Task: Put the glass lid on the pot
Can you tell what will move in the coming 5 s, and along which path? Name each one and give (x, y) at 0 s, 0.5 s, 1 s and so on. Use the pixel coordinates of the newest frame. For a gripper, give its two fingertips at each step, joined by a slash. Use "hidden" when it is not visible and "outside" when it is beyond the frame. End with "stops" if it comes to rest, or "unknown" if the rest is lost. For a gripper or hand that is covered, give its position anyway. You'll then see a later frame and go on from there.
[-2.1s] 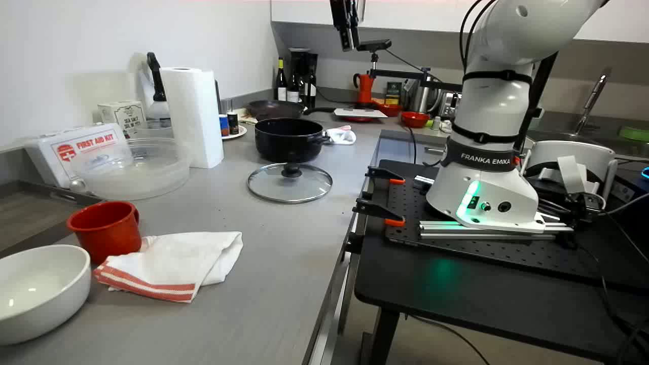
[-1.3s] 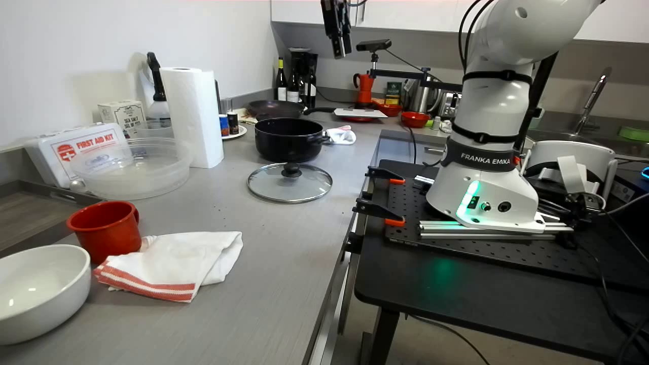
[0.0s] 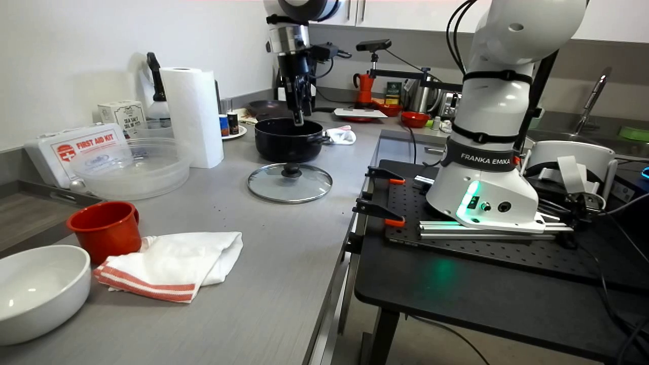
gripper: (307, 115)/(300, 125) (295, 129)/(287, 139) (287, 142)/(279, 152) (286, 151)/(277, 162) (289, 159)/(280, 171) (292, 165)/(283, 176) stops

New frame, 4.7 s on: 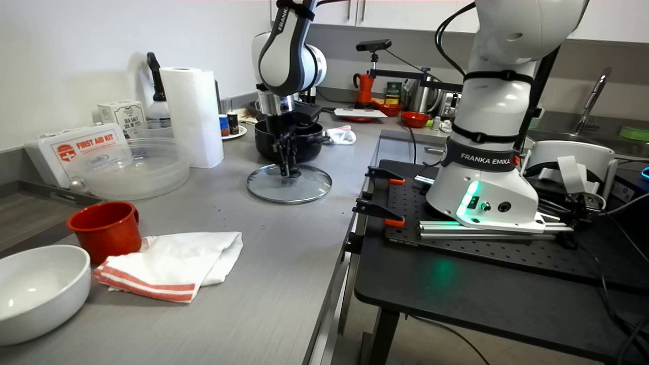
glass lid with black knob: (289, 184) (288, 183) (275, 177) (264, 159) (257, 128) (258, 101) (272, 89) (277, 91) (276, 104) (277, 114) (281, 120)
gripper: (291, 169)/(285, 177) (290, 169)/(285, 175) (282, 166)/(278, 172) (257, 147)/(253, 153) (249, 112)/(244, 117) (261, 85)/(255, 88) (277, 74)/(272, 76) (279, 78)/(273, 80) (278, 95)/(272, 97) (280, 105)/(274, 106) (284, 109)/(278, 110)

